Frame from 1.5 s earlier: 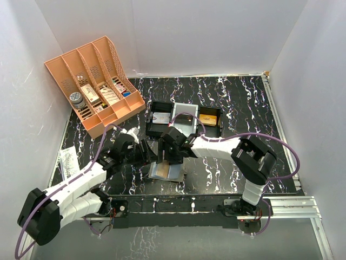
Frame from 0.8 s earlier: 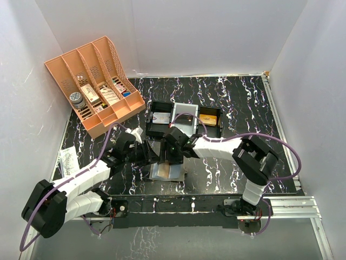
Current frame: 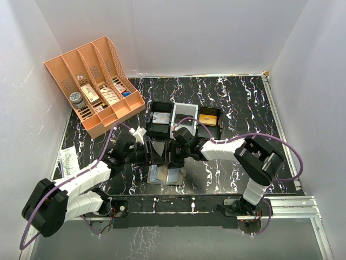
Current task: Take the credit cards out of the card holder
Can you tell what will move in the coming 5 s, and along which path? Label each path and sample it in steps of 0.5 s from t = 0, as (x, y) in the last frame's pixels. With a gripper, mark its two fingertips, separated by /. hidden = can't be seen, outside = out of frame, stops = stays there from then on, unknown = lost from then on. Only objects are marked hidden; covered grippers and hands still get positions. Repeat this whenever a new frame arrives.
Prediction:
gold credit card: (162, 172) (163, 172) (164, 172) (164, 172) (164, 172) (164, 172) (164, 172) (169, 173) (172, 173) stops
robot's left gripper: (158, 163)/(165, 162) (159, 166)/(165, 165) (153, 171)/(162, 170) (160, 173)/(167, 172) (158, 172)/(166, 171) (158, 173)/(166, 172) (160, 175)/(168, 174) (170, 174)/(178, 174) (166, 168)/(174, 168) (160, 169)/(170, 168) (165, 172)/(174, 172)
robot's right gripper: (158, 165)/(167, 167) (158, 169)/(166, 172) (159, 165)/(168, 168) (162, 163)/(171, 166) (161, 163)/(171, 166) (161, 163)/(170, 166) (159, 162)/(170, 166) (170, 147)/(182, 153) (176, 153)/(181, 156) (172, 165)/(176, 166) (177, 171)/(181, 172)

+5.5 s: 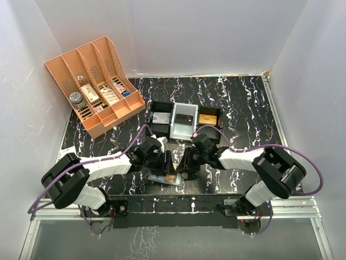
gold credit card: (171, 173) (171, 172) (171, 172) (169, 171) (169, 170) (169, 169) (167, 166) (164, 162) (159, 154) (159, 145) (163, 140)
robot's left gripper: (167, 174)/(175, 173) (167, 174)/(172, 174) (167, 174)/(168, 173) (164, 172)/(165, 172) (165, 170)/(166, 170) (167, 171)/(170, 170) (167, 171)/(168, 170) (163, 163)/(164, 163) (159, 156)/(159, 156) (155, 144)/(155, 143) (161, 143)/(162, 143)
robot's right gripper: (177, 171)/(179, 172) (176, 171)/(179, 172) (176, 170)/(179, 172) (176, 170)/(179, 171) (174, 168)/(179, 169) (172, 171)/(175, 172) (173, 169)/(177, 171) (170, 156)/(180, 159) (174, 142)/(187, 145) (180, 138)/(193, 141) (172, 144)/(179, 145)

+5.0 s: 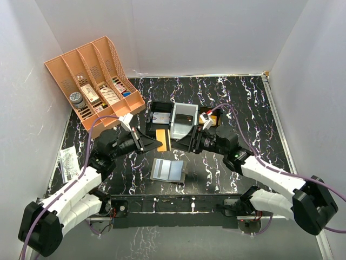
gold credit card: (163, 140) (166, 142) (168, 142) (168, 141) (172, 139) (189, 127) (209, 119) (211, 117) (204, 118) hidden hidden
robot's left gripper: (162, 143)/(162, 143) (165, 145)/(165, 145) (166, 145)/(166, 145) (166, 145)/(166, 145) (160, 145)/(166, 142) (140, 140)/(155, 137) (119, 138)/(138, 136) (115, 142)/(135, 141) stops
robot's right gripper: (172, 145)/(178, 146) (169, 143)/(170, 144) (169, 142)/(169, 142) (168, 142)/(168, 142) (172, 139)/(172, 139) (188, 128)/(189, 128) (213, 119)/(215, 119) (212, 119)/(213, 118) (210, 118)/(211, 117) (209, 116)/(210, 115) (208, 120)/(210, 115)

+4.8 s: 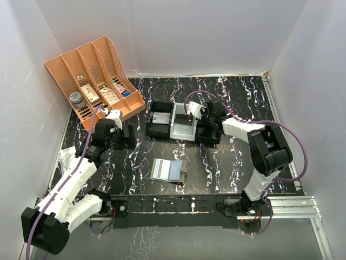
robot's left gripper: (116, 140)/(136, 140) (117, 140)/(136, 140) (117, 140)/(137, 140) (118, 140)/(137, 141) (118, 141)/(137, 142) (119, 141)/(138, 142) (119, 141)/(138, 142) (114, 139)/(134, 139) (113, 139)/(133, 139) (111, 140)/(131, 138) (108, 140)/(129, 138)
robot's right gripper: (208, 119)/(210, 116) (209, 119)/(210, 116) (208, 118)/(208, 116) (206, 119)/(208, 115) (206, 121)/(208, 115) (205, 124)/(209, 115) (203, 113)/(211, 104) (200, 94)/(220, 91) (189, 119)/(200, 127) (164, 147)/(175, 148) (160, 163)/(172, 163)

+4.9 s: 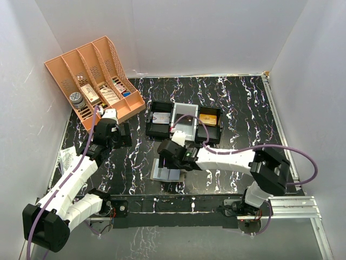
robot's left gripper: (109, 140)/(129, 138) (108, 140)/(129, 138) (108, 140)/(128, 138) (109, 140)/(129, 138) (113, 142)/(133, 140) (144, 163)/(155, 159) (154, 170)/(160, 168) (157, 174)/(161, 173) (158, 172)/(162, 171) (164, 171)/(168, 170) (169, 173)/(173, 172)
robot's right gripper: (160, 163)/(172, 164) (158, 164)/(171, 165) (157, 164)/(170, 165) (157, 165)/(169, 166) (158, 166)/(167, 167) (159, 164)/(167, 166) (158, 164)/(166, 166) (157, 164)/(166, 166) (157, 160)/(169, 163) (161, 159)/(170, 161) (168, 163)/(173, 164)

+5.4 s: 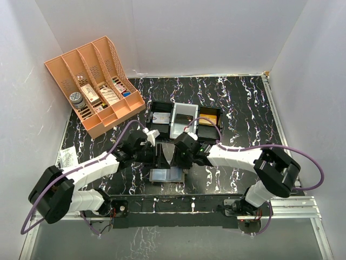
grey card holder with clear sleeves: (167, 172) (168, 172) (169, 172) (172, 173) (176, 172) (177, 172) (177, 172) (177, 172) (177, 172) (175, 173) (174, 174)
robot's left gripper: (164, 167)/(170, 167) (153, 168)/(160, 167) (153, 168)/(160, 168) (156, 168)/(163, 168) (154, 169)/(161, 168) (146, 165)/(154, 164) (146, 166)/(153, 164) (148, 166)/(155, 164) (152, 166)/(160, 165) (162, 173)/(170, 172) (166, 175)/(171, 174)
robot's right gripper: (171, 165)/(177, 166) (172, 165)/(174, 165) (167, 166)/(168, 167) (166, 167)/(168, 167) (165, 166)/(173, 167) (166, 167)/(179, 167) (164, 167)/(179, 168) (166, 167)/(179, 168) (168, 167)/(178, 168) (165, 167)/(174, 168) (166, 167)/(174, 169)

